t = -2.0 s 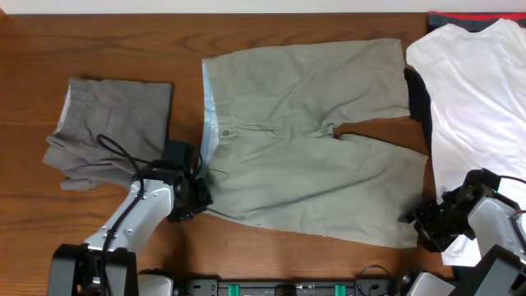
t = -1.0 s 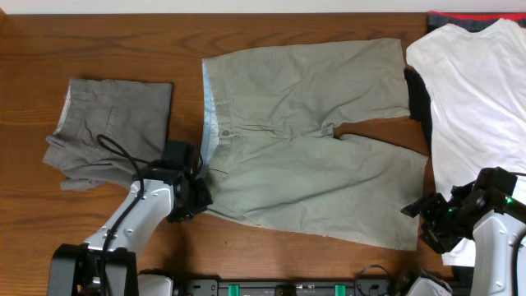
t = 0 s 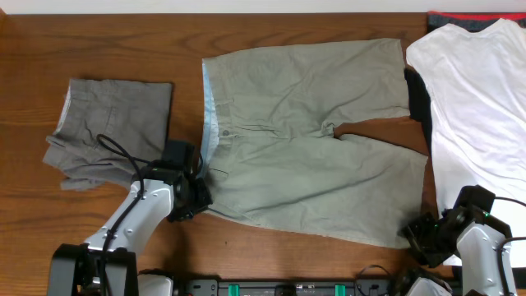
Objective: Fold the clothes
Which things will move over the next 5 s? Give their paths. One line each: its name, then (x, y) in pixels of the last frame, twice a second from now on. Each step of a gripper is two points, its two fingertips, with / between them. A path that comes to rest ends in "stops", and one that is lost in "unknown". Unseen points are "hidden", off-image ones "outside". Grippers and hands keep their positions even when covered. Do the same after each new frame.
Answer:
olive green shorts: (311, 141) (311, 141) (309, 138) (307, 135) (299, 138) (303, 129) (309, 118) (306, 103) (302, 98) stops
robot's left gripper: (198, 206)/(204, 203) (198, 206)/(204, 203) (196, 206)/(212, 200) (206, 210)/(207, 209) (196, 214)/(197, 214) (189, 179)/(190, 178) (197, 134)/(198, 134) (194, 102)/(195, 101) (190, 99)/(191, 98) (182, 100)/(182, 100) (166, 103)/(186, 92)
robot's right gripper: (400, 234)/(408, 248) (404, 235)/(404, 235) (421, 205)/(421, 205) (418, 200)/(418, 200) (434, 191)/(434, 191) (445, 143)/(445, 143) (414, 85)/(414, 85) (404, 35)/(404, 35) (375, 31)/(375, 31) (378, 31)/(379, 31) (369, 32)/(382, 42)

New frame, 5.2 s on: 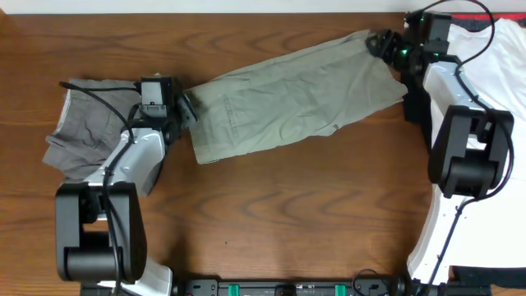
olive green shorts: (298, 99) (298, 99) (298, 99) (291, 105) (294, 127) stops
robot's left gripper: (167, 115)/(188, 105) (191, 138)/(214, 132) (209, 147)/(211, 146) (207, 160)/(208, 160) (184, 173)/(194, 170) (194, 147)/(196, 147) (234, 152)/(235, 152) stops
robot's right gripper: (368, 42)/(384, 52) (365, 78)/(385, 86) (372, 82)/(383, 85) (376, 105)/(377, 106) (401, 129)/(405, 131) (396, 82)/(399, 83) (350, 100)/(350, 100) (344, 73)/(345, 73) (348, 73)/(348, 73) (362, 92)/(362, 92) (356, 67)/(357, 67)

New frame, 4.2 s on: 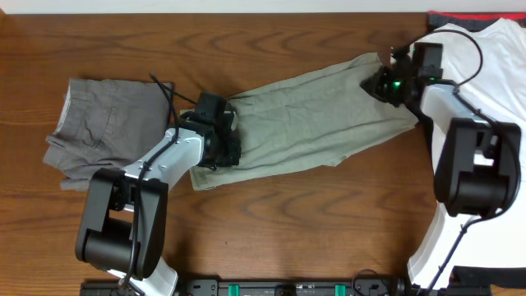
olive green shorts: (298, 124) (297, 124) (296, 124) (296, 123) (294, 123) (291, 120) (288, 118) (291, 119) stops
robot's right gripper: (362, 86)/(362, 86) (358, 86)/(359, 86) (355, 56)/(355, 56) (353, 67)/(353, 67) (348, 88)/(348, 88) (336, 66)/(336, 66) (339, 57)/(340, 57) (343, 73)/(343, 73) (334, 66)/(335, 66) (328, 71)/(328, 71) (297, 99)/(297, 99)

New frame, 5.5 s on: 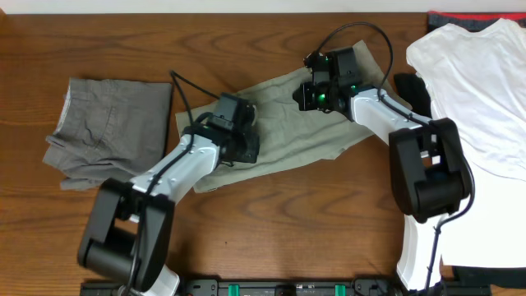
olive green shorts: (293, 120) (293, 119) (294, 119) (295, 119) (291, 120) (284, 123) (287, 125) (289, 124) (290, 127) (288, 132) (282, 135)
robot's left gripper: (254, 147)/(255, 147) (256, 152)/(257, 152) (255, 149)/(260, 149) (263, 110)/(264, 110) (237, 119)/(238, 119) (220, 122)/(226, 121) (218, 153)/(225, 152) (221, 173)/(224, 173) (211, 177)/(212, 177) (202, 178)/(205, 177) (235, 116)/(236, 116)
robot's right gripper: (293, 95)/(293, 95) (289, 76)/(290, 76) (306, 71)/(309, 72) (321, 80)/(323, 81) (339, 136)/(342, 137) (358, 142)/(359, 142) (343, 121)/(346, 121) (318, 100)/(320, 100) (370, 82)/(373, 83) (381, 90)/(383, 90) (358, 125)/(361, 126)

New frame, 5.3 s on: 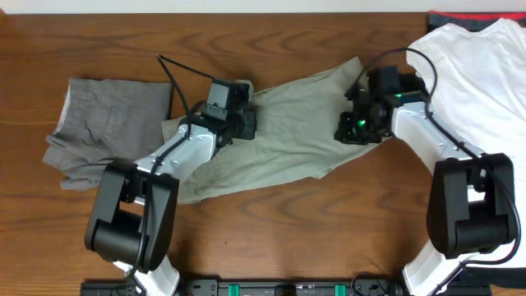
olive green shorts: (278, 135) (272, 136) (274, 139) (280, 141) (278, 140) (271, 134) (270, 132) (280, 130) (296, 126) (304, 126) (307, 127)
robot's left gripper: (249, 116)/(250, 117) (226, 116)/(227, 116) (216, 106)/(218, 106) (273, 102)/(277, 104) (254, 107)/(256, 108) (235, 102)/(243, 103) (236, 151)/(239, 151) (231, 177)/(234, 176) (226, 186)/(237, 182) (196, 164)/(217, 155) (189, 155)/(209, 145)
robot's right gripper: (334, 138)/(337, 138) (338, 161)/(339, 162) (341, 167)/(343, 167) (346, 153)/(349, 154) (364, 171)/(366, 172) (355, 166)/(355, 166) (309, 113)/(309, 113) (293, 111)/(293, 111) (336, 113)/(336, 113) (340, 114)/(351, 116) (335, 104)/(348, 104)

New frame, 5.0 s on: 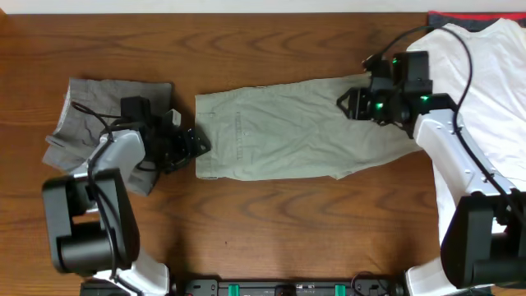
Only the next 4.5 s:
olive green shorts: (307, 127) (307, 127) (307, 127) (308, 127) (308, 127) (306, 130) (260, 146) (237, 134) (238, 135) (231, 137)
robot's left gripper: (189, 155)/(209, 145) (198, 138)/(216, 131) (192, 142)/(211, 129) (202, 135)/(218, 127) (219, 129)/(232, 124) (222, 141)/(223, 140) (181, 136)/(183, 136) (181, 100)/(183, 100) (176, 101)/(178, 101) (175, 97)/(178, 97)
robot's right gripper: (335, 104)/(348, 104) (300, 139)/(304, 138) (300, 150)/(302, 150) (301, 150)/(303, 150) (301, 150)/(303, 150) (302, 151)/(304, 151) (318, 120)/(322, 119) (337, 115)/(342, 115) (324, 143)/(326, 143) (309, 168)/(310, 168)

